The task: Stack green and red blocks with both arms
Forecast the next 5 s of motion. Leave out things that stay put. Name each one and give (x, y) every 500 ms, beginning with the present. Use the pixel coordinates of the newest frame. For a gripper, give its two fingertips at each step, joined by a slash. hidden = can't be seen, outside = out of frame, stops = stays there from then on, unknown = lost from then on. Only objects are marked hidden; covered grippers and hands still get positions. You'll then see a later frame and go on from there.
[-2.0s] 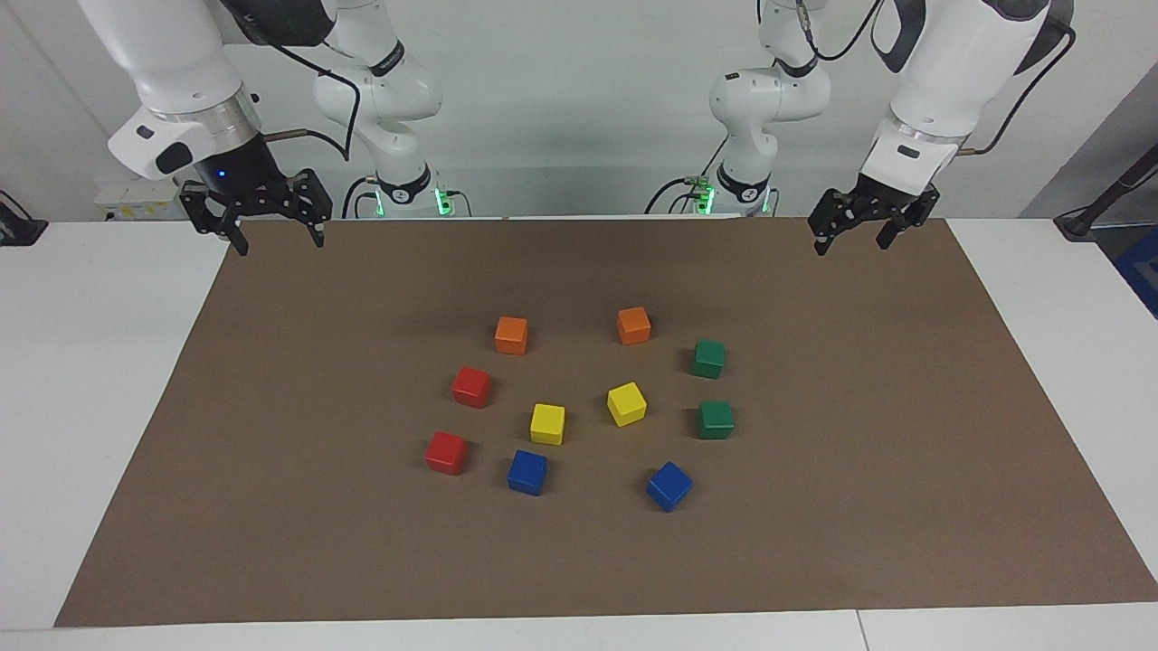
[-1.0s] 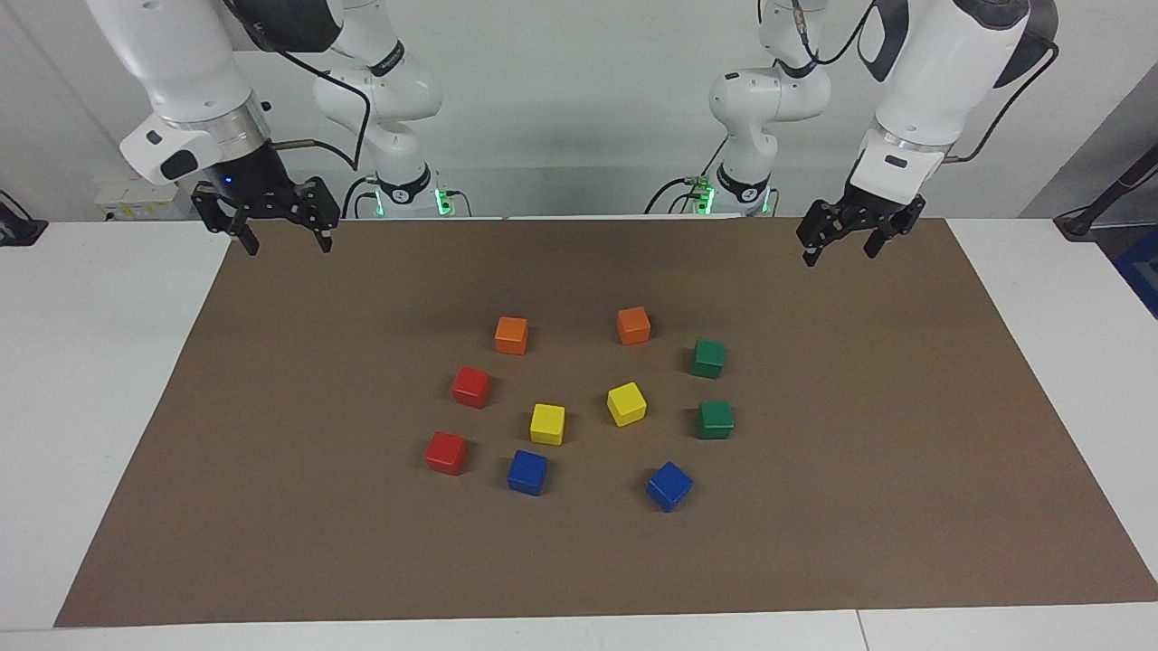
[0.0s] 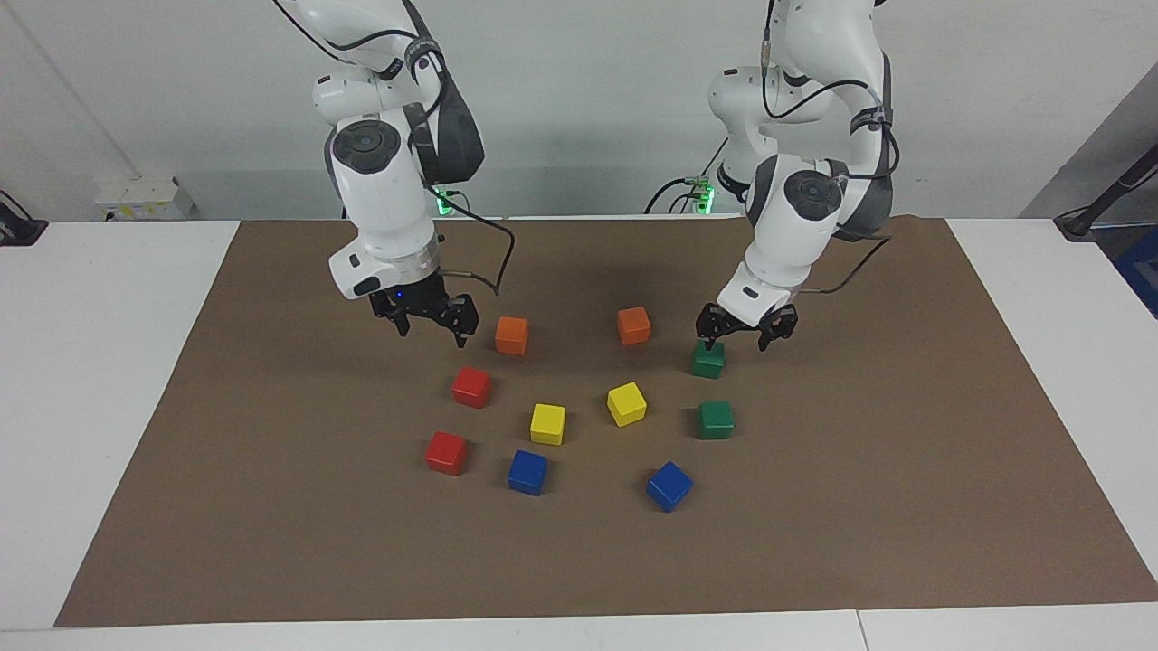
red block: (472, 387) (472, 387) (472, 387) (472, 387) (472, 388) (470, 389) (445, 382) (357, 365) (308, 375) (303, 385) (300, 391)
green block: (707, 358) (707, 358) (707, 358) (795, 357) (848, 367) (849, 379) stops
green block: (715, 420) (715, 420) (715, 420) (715, 420) (715, 420) (715, 420) (715, 420) (715, 420) (715, 420) (717, 420) (750, 408)
robot's left gripper: (711, 348)/(760, 348) (695, 354)/(742, 355) (684, 361)/(725, 361) (759, 356)/(786, 354) (838, 370)/(864, 365) (833, 382)/(859, 378) (829, 385)/(859, 381) (812, 395)/(858, 382) (719, 417)/(763, 400) (692, 428)/(737, 415) (720, 422)/(746, 412)
robot's right gripper: (408, 333)/(460, 344) (423, 359)/(472, 371) (428, 372)/(476, 385) (443, 379)/(489, 391) (448, 385)/(494, 397) (459, 390)/(485, 397) (454, 387)/(481, 392) (337, 364)/(367, 366) (297, 384)/(327, 384) (290, 396)/(319, 395) (276, 395)/(326, 393)

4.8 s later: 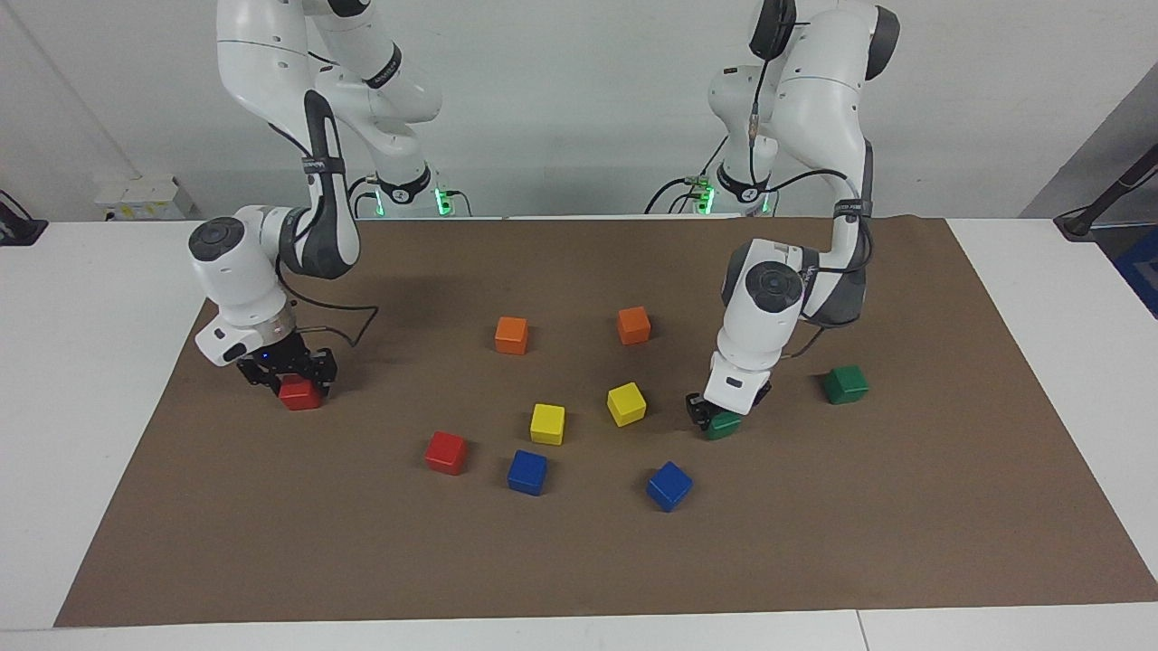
red block: (447, 452) (447, 452) (447, 452) (447, 452) (447, 452) (445, 454) (444, 455) (405, 433) (332, 397) (293, 378) (287, 378)
green block: (718, 420) (812, 385) (862, 368) stops
robot's left gripper: (705, 427)/(732, 419) (794, 386)/(823, 379) (852, 373)/(881, 369) (851, 373)/(879, 370) (844, 373)/(871, 371) (840, 371)/(879, 368) (865, 323)/(919, 320) (869, 259)/(929, 256) (855, 263)/(915, 262) stops
robot's right gripper: (284, 395)/(324, 394) (273, 390)/(327, 386) (362, 383)/(416, 391) (408, 419)/(460, 431) (414, 443)/(464, 454) (418, 451)/(466, 462) (430, 458)/(458, 466) (379, 433)/(409, 437) (282, 388)/(314, 388) (286, 390)/(316, 389) (275, 387)/(306, 387)

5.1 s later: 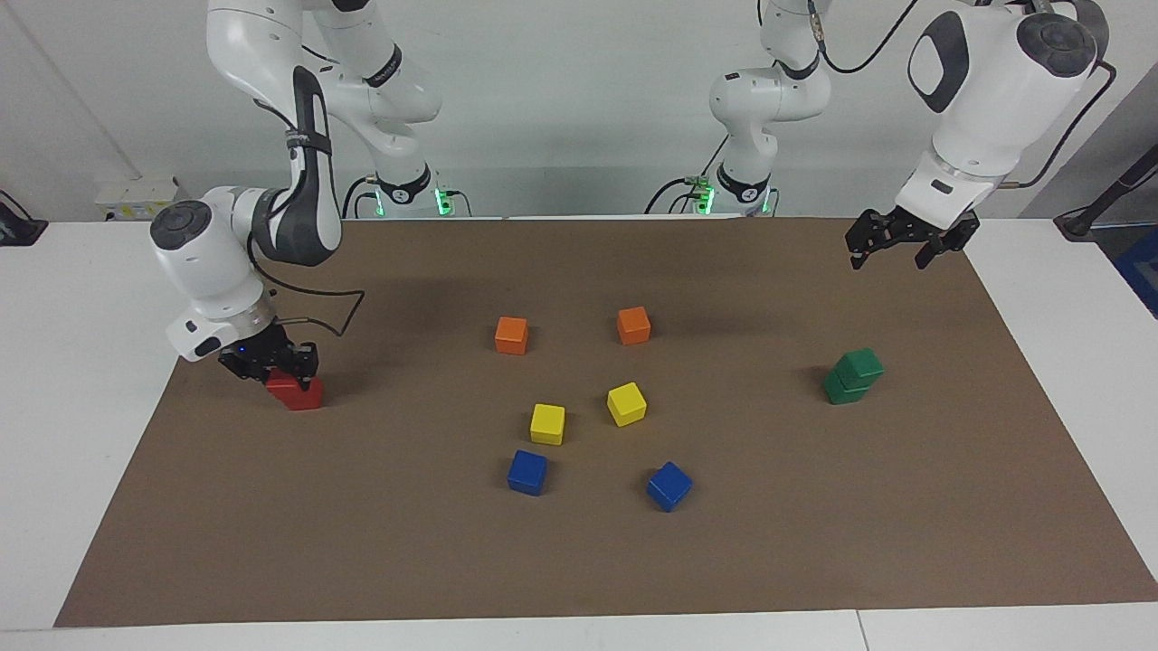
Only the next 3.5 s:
robot's right gripper: (275, 388)/(305, 388) (264, 386)/(313, 385) (249, 346)/(307, 343) (241, 244)/(310, 236) stops

